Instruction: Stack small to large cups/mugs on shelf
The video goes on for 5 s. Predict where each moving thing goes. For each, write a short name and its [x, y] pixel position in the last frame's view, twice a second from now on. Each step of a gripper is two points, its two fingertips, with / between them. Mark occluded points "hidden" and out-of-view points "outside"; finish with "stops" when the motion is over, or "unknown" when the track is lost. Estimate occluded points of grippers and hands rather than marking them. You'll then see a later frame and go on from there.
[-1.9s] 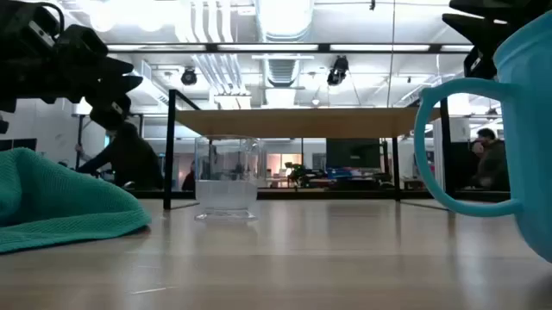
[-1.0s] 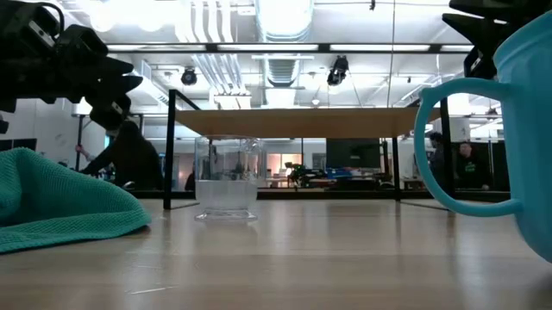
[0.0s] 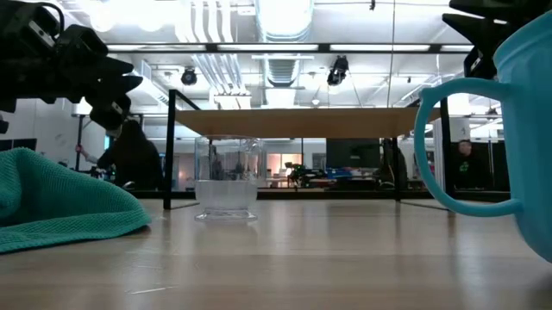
robot's left gripper: [137, 87]/[130, 78] [137, 87]/[130, 78] [138, 87]/[131, 78] [149, 70]/[144, 61] [156, 14]/[149, 1] outside [210, 9]/outside [213, 37]/[209, 23] [216, 57]/[213, 43] [224, 106]/[225, 95] [242, 17]/[241, 2]
robot's right gripper: [448, 5]/[443, 14] [449, 4]/[443, 14] [440, 19]/[436, 29] outside/[440, 8] outside outside outside outside [464, 15]/[457, 23] [453, 27]/[446, 34] [498, 44]/[491, 48]

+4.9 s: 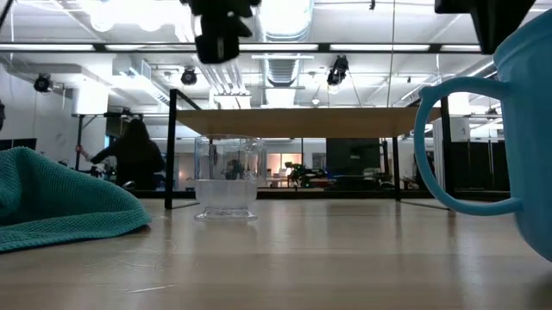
dark grey cup: hidden hidden hidden hidden hidden hidden hidden [374, 1] [356, 28] [371, 53] [381, 67]
robot's left gripper: [243, 33]/[242, 18] outside outside outside outside outside outside outside outside outside outside
robot's right gripper: [497, 50]/[490, 54] [528, 74]/[520, 78] outside outside outside outside outside outside [353, 35]/[353, 35] [367, 66]/[367, 66] [389, 93]/[389, 93]

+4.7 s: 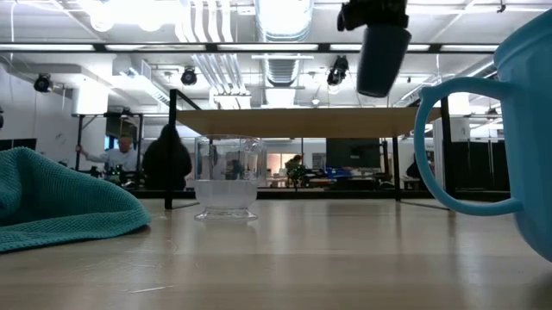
dark grey cup: [381, 61] [381, 71] [381, 80] [379, 86] stops
robot's left gripper: outside outside outside outside outside outside outside outside [230, 38]/[225, 21] [229, 100]/[227, 92] [221, 127]/[219, 120]
robot's right gripper: [380, 72]/[380, 72] [387, 95]/[387, 95] [382, 91]/[382, 91] [369, 87]/[369, 87] [362, 65]/[364, 69] outside outside outside outside outside outside

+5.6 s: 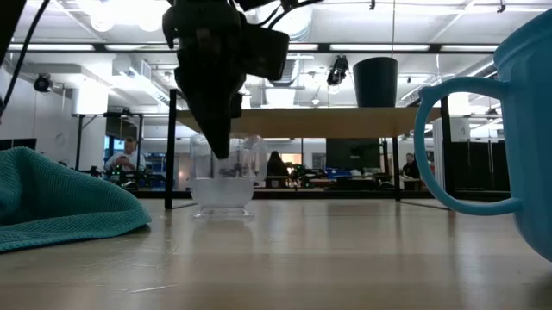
clear glass mug: [225, 176] [211, 71] [220, 60] [229, 48] [221, 70] [221, 83] [223, 90] [227, 92] stops
robot's left gripper: [219, 151]/[219, 150] [203, 42]/[203, 42] [221, 17]/[221, 17] [227, 28]/[227, 28] [216, 44]/[216, 44] [219, 64]/[219, 64] [223, 74]/[223, 74] [227, 81]/[228, 79] [242, 52]/[244, 45] outside outside

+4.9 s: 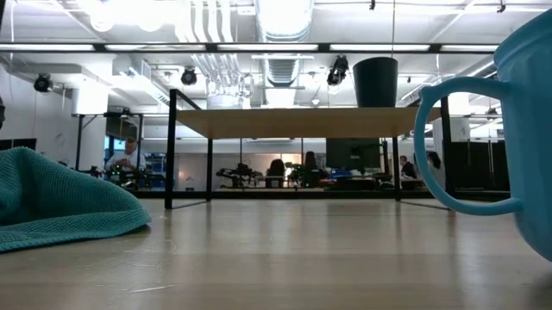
light blue mug: [536, 142] [536, 142] [536, 142] [525, 151] [525, 151] [522, 137] [509, 70] [462, 28] [363, 21] [313, 54] [305, 84]
robot's right gripper: outside [500, 4]/[490, 22] outside/[538, 27] outside [515, 9]/[493, 29] [529, 80]/[498, 94] [535, 141]/[518, 143] outside outside [317, 53]/[317, 53] [307, 91]/[307, 91]

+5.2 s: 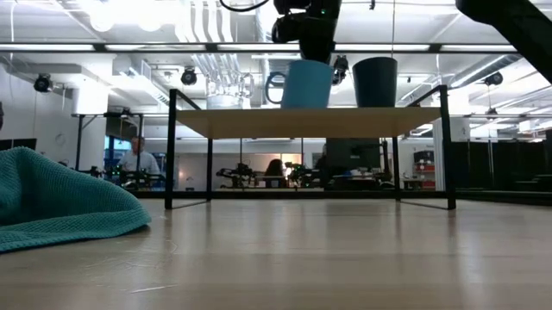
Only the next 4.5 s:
robot's right gripper: [307, 90]/[307, 90] [302, 85]/[303, 87] [309, 32]/[312, 37] outside outside outside outside outside outside [462, 13]/[453, 28]

